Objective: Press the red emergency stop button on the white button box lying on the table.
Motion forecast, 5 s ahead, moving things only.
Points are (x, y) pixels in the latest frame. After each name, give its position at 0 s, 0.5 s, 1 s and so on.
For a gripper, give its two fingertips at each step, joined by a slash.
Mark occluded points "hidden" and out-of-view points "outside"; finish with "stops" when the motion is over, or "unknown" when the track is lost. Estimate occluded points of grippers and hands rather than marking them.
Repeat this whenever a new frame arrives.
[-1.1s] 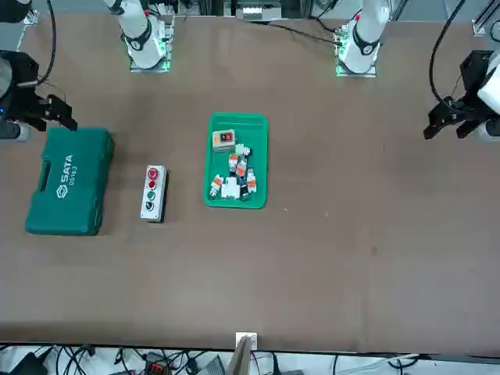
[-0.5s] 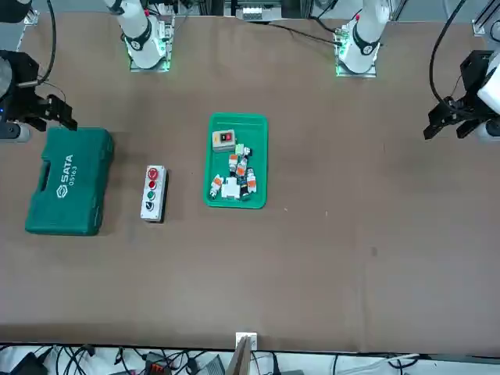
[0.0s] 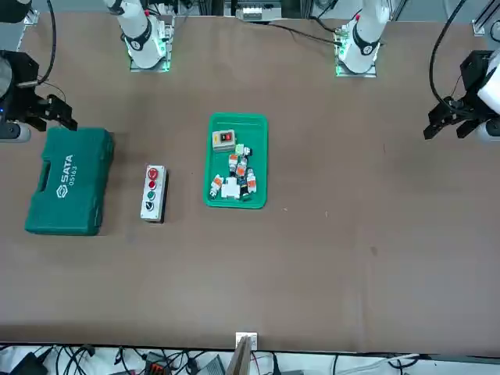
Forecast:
left gripper: (75, 129)/(44, 130) (78, 131)/(47, 132) (77, 138)/(61, 139) (80, 135)/(73, 136) (120, 149)/(115, 150) (146, 164)/(142, 165) (153, 170)/(149, 170) (154, 172)/(150, 173) (155, 174)/(151, 175) stops

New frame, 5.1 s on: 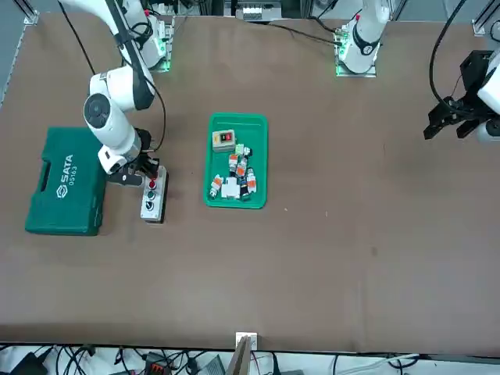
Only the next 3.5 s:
left gripper: (156, 176)/(152, 177) (152, 171)/(148, 172) (134, 164)/(130, 165) (114, 157)/(110, 159) (82, 138)/(78, 140) (73, 136)/(48, 137) (69, 125)/(37, 126) (66, 117)/(34, 118)

